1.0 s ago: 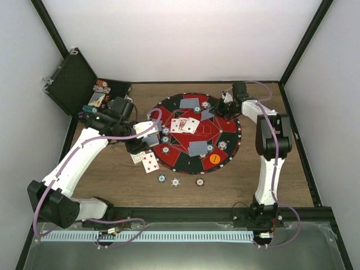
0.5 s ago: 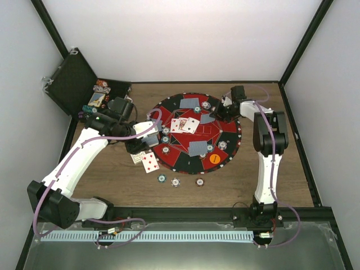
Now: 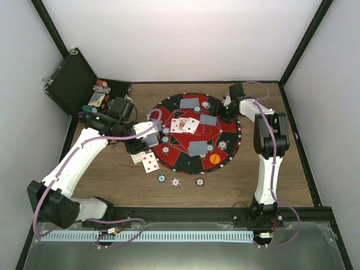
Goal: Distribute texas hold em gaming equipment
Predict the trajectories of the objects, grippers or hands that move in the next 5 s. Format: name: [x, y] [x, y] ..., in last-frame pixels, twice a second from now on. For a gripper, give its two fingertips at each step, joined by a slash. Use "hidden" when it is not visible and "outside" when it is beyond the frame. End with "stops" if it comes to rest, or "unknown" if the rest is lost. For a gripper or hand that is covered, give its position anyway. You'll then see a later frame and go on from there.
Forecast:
blue-backed playing card: [150, 140] [150, 140] [150, 140] [150, 140] [152, 140] [159, 138] [166, 133] [193, 123] [201, 121] [201, 126] [201, 127]
blue-backed card deck: [150, 141] [150, 141] [150, 141] [150, 141] [150, 141] [150, 141] [150, 141] [136, 139] [126, 150] [123, 159] [122, 163]
robot's left gripper: [145, 136]/[149, 149] [145, 136]/[149, 149] [146, 136]/[149, 149] [146, 136]/[149, 149] [146, 136]/[150, 149] [145, 136]/[149, 149] [146, 136]/[149, 149] [136, 133]/[140, 145] [120, 146]/[125, 156] [118, 156]/[123, 166] [118, 156]/[126, 172]
robot's right gripper: [209, 114]/[219, 119] [195, 111]/[208, 116] [154, 130]/[163, 132] [147, 139]/[154, 141] [149, 139]/[154, 141] [158, 135]/[161, 137] [163, 132]/[163, 132] [198, 113]/[199, 113] [202, 122]/[202, 122] [202, 122]/[209, 126] [200, 111]/[214, 117]

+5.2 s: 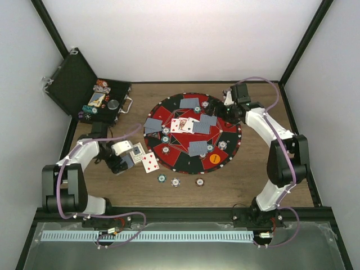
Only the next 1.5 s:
robot's left gripper: [118, 152]/[127, 168] [111, 111]/[130, 120] [107, 125]/[127, 128] [101, 122]/[122, 122]
robot's right gripper: [204, 111]/[220, 116] [231, 111]/[251, 118] [242, 123]/[262, 129] [241, 123]/[262, 125]

